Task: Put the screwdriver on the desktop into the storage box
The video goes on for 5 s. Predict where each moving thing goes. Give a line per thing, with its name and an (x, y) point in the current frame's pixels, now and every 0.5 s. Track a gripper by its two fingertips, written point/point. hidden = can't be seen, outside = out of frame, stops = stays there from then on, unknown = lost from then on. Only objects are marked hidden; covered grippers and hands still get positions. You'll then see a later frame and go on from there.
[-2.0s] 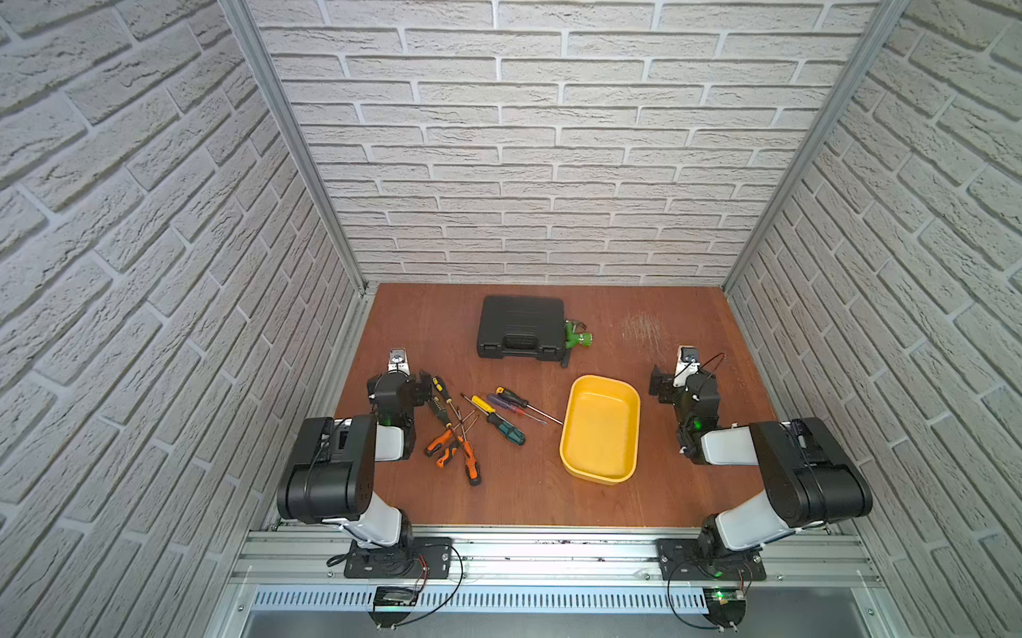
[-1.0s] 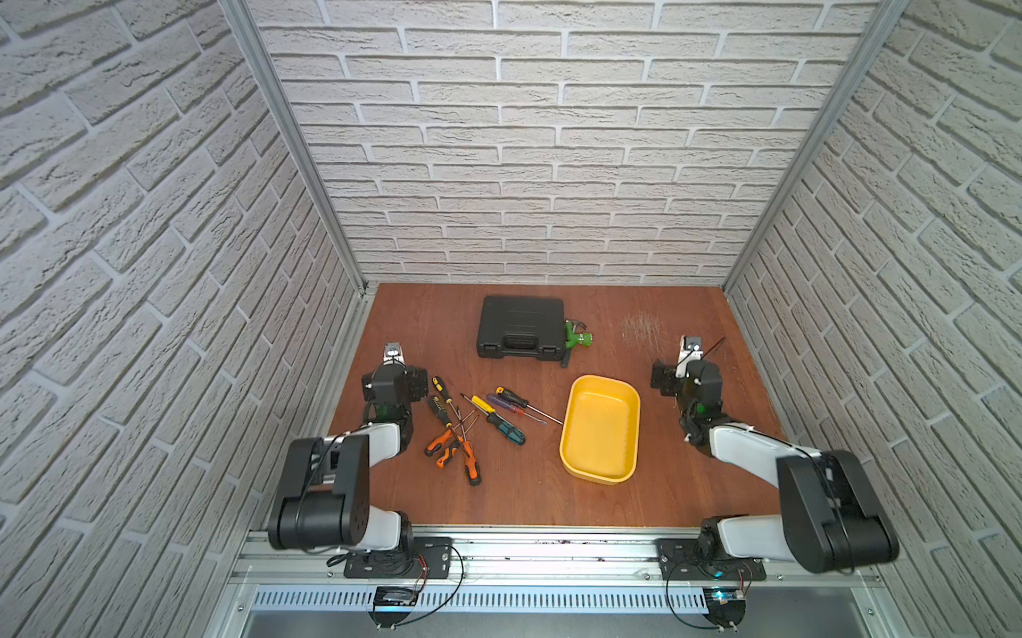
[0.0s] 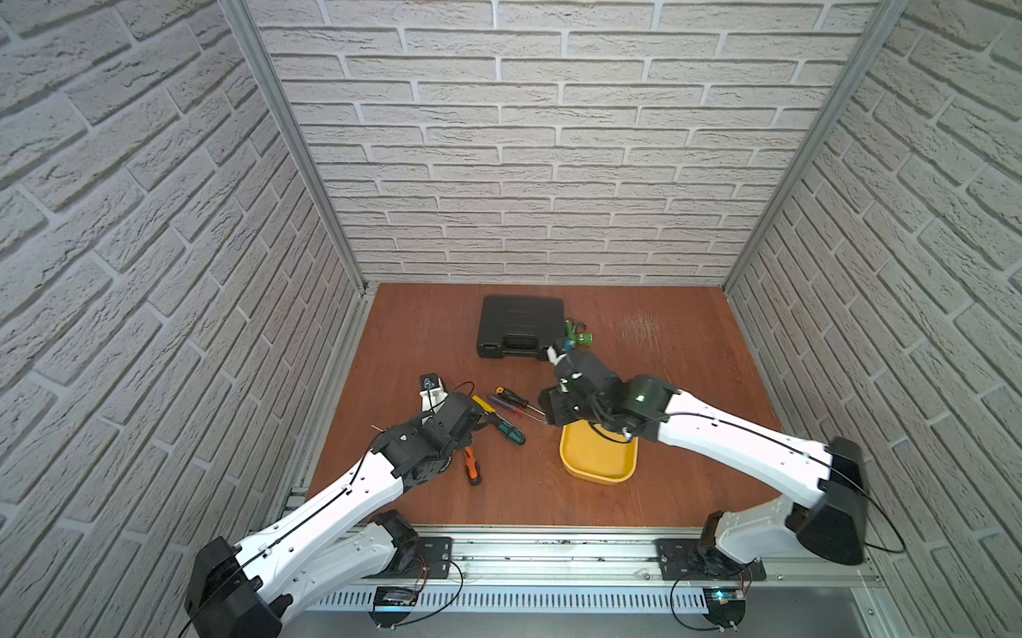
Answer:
teal and black screwdriver: (495, 419) (495, 419) (495, 419) (495, 419) hidden (589, 408) hidden hidden hidden hidden hidden
robot's right gripper: (540, 399)/(564, 393) (500, 442)/(521, 431) (500, 438)/(519, 428) (504, 438)/(516, 431) (505, 446)/(517, 438) (568, 422)/(584, 422) (583, 440)/(598, 443) (560, 430)/(573, 430) (572, 442)/(586, 442) (568, 451)/(583, 452) (560, 446)/(578, 448)

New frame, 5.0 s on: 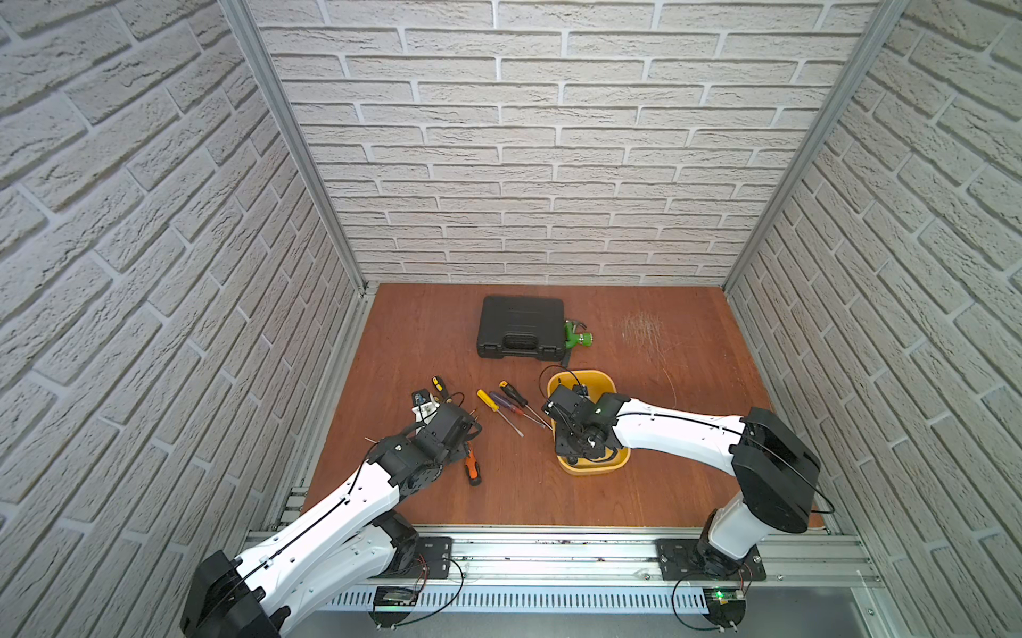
large orange screwdriver: (468, 451) (468, 451) hidden hidden hidden (484, 423) (511, 398) (544, 390) hidden hidden hidden
robot's left gripper: (430, 445)/(459, 434) (440, 448)/(469, 440) (460, 463)/(482, 457) (466, 468)/(485, 461) (470, 468)/(484, 464) (482, 453)/(496, 449) (510, 416)/(525, 415) (547, 407)/(561, 405) (578, 424)/(592, 424) (582, 436)/(596, 436) (587, 442)/(601, 442)
robot's right gripper: (560, 446)/(578, 448) (559, 424)/(593, 421) (573, 424)/(593, 422) (568, 422)/(584, 421) (571, 423)/(587, 422) (579, 423)/(594, 423) (635, 415)/(651, 419) (641, 414)/(657, 418) stops

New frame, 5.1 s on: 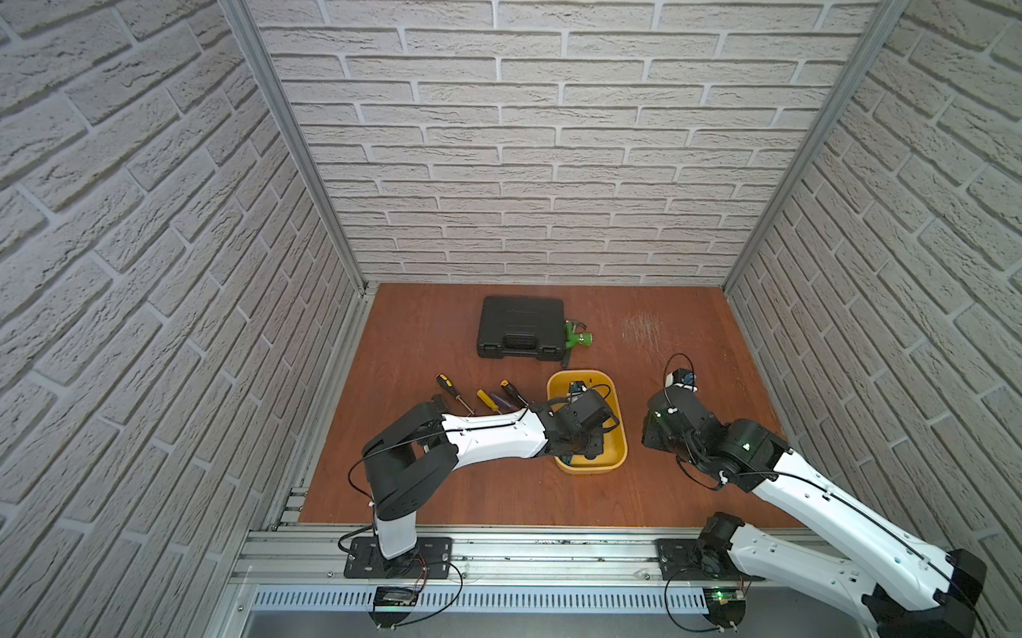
black-handled screwdriver: (525, 404) (525, 404) (525, 404) (525, 404) (525, 404) (525, 406) (521, 411) (522, 416) (552, 419) (589, 427) (596, 432)
robot's left gripper: (586, 441)/(600, 441) (572, 421)/(597, 423) (463, 412)/(485, 407) (451, 435)/(471, 429) (456, 440)/(475, 433) (457, 442)/(475, 435) (457, 442)/(475, 435) (456, 443)/(475, 435) (455, 444)/(474, 437) (467, 445)/(486, 440) (470, 443)/(490, 438)
robot's right gripper: (645, 420)/(658, 423) (632, 418)/(652, 422) (545, 390)/(558, 387) (510, 400)/(522, 396) (512, 394)/(524, 390) (515, 401)/(525, 398) (515, 402)/(522, 400) (504, 406)/(511, 403) (537, 399)/(545, 396) (590, 407)/(598, 407) (587, 412)/(595, 412)

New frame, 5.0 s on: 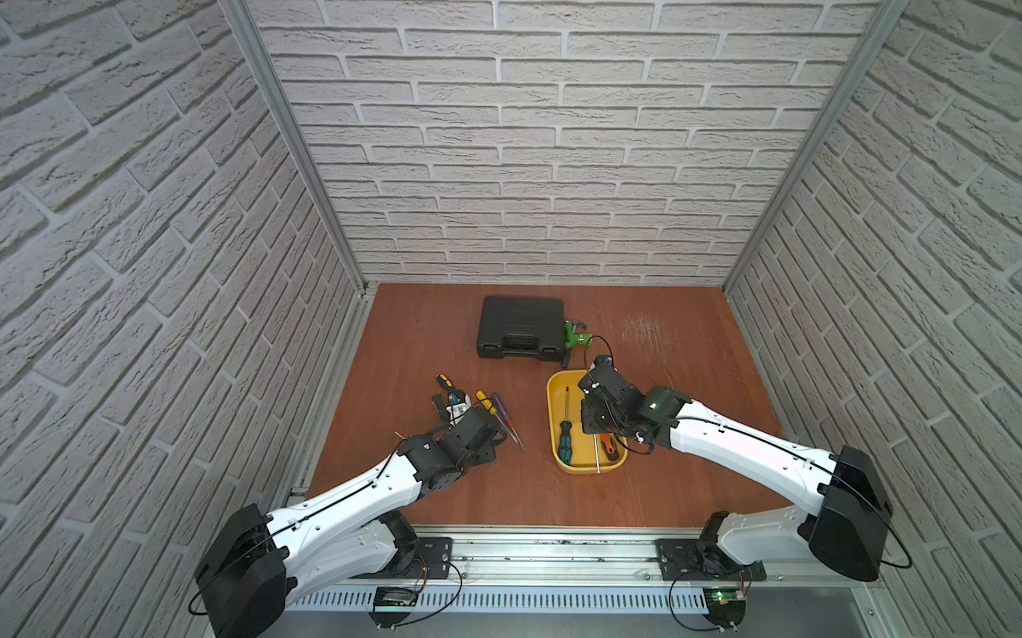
robot's left gripper: (470, 443)/(490, 438) (469, 442)/(489, 438) (468, 443)/(489, 438) (468, 443)/(489, 438) (468, 443)/(489, 438) (465, 444)/(487, 439) (442, 442)/(464, 435) stops
robot's right gripper: (587, 412)/(595, 412) (583, 413)/(591, 413) (576, 416)/(584, 416) (573, 407)/(581, 407) (575, 411)/(582, 411) (570, 410)/(587, 410) (554, 414)/(565, 412) (513, 423)/(523, 420) (506, 425)/(515, 421) stops

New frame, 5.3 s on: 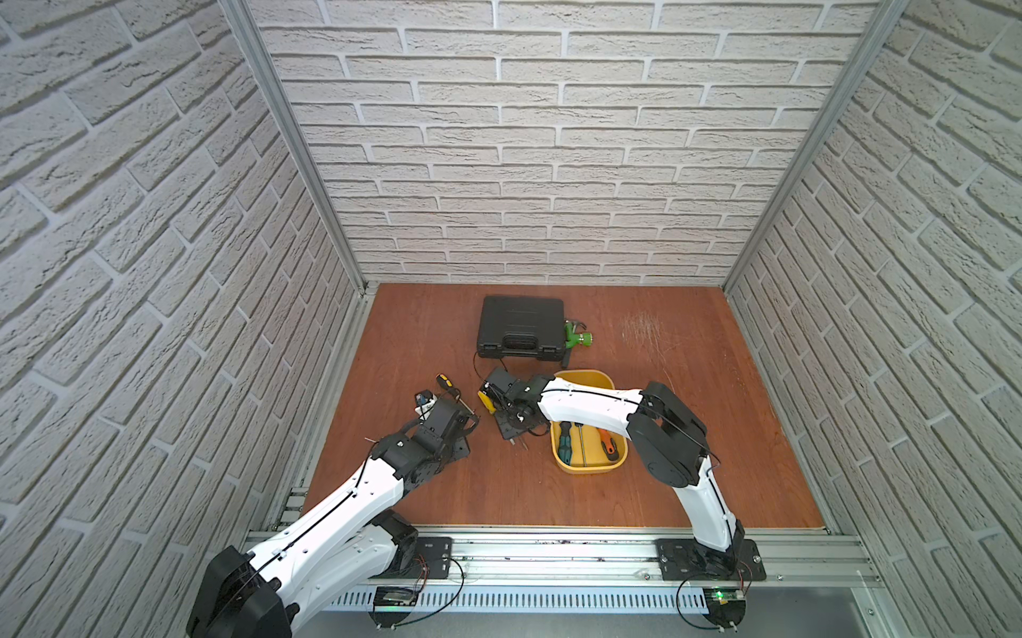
blue and red screwdriver: (508, 419) (545, 400) (594, 393) hidden hidden (591, 427) stops
robot's left gripper: (441, 445)/(462, 437) (443, 444)/(463, 436) (456, 446)/(475, 440) (460, 443)/(479, 437) (458, 440)/(478, 433) (454, 443)/(474, 436) (454, 443)/(474, 435) (450, 443)/(471, 436) (450, 441)/(466, 435) (478, 407)/(494, 401) (483, 407)/(499, 401)
robot's right gripper: (510, 426)/(515, 424) (533, 411)/(538, 410) (593, 402)/(599, 401) (597, 404)/(602, 404) (589, 414)/(594, 415) (588, 420)/(593, 420) (584, 421)/(594, 421) (586, 409)/(597, 409) (591, 405)/(599, 405) stops

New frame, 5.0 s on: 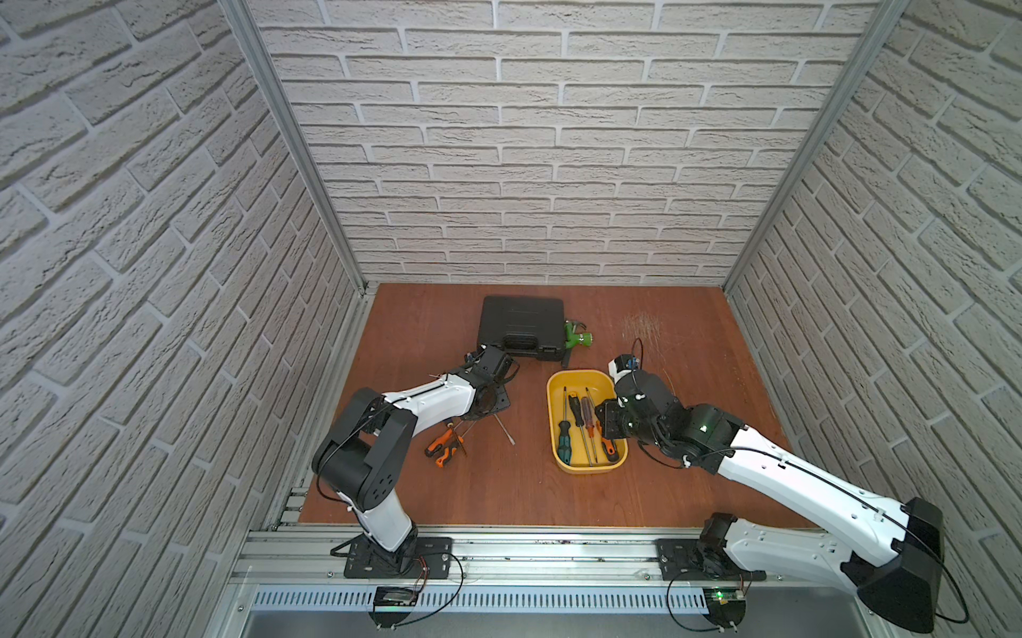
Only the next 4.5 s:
yellow-handled screwdriver: (497, 415) (496, 416) (497, 421) (500, 421) (521, 404) (549, 400) (564, 408) (570, 410) (571, 415) (572, 419)
robot's left gripper: (483, 407)/(499, 401) (488, 406)/(496, 402) (491, 408)/(497, 406) (496, 400)/(504, 399) (517, 379)/(525, 378) (550, 379)/(558, 378) (559, 386)/(567, 385) (566, 393)/(574, 392) (568, 400)/(575, 399) (565, 404)/(572, 403)
robot's right gripper: (595, 411)/(602, 411) (597, 415)/(605, 414) (603, 413)/(610, 412) (609, 413)/(616, 413) (622, 410)/(629, 411) (637, 411)/(645, 412) stops

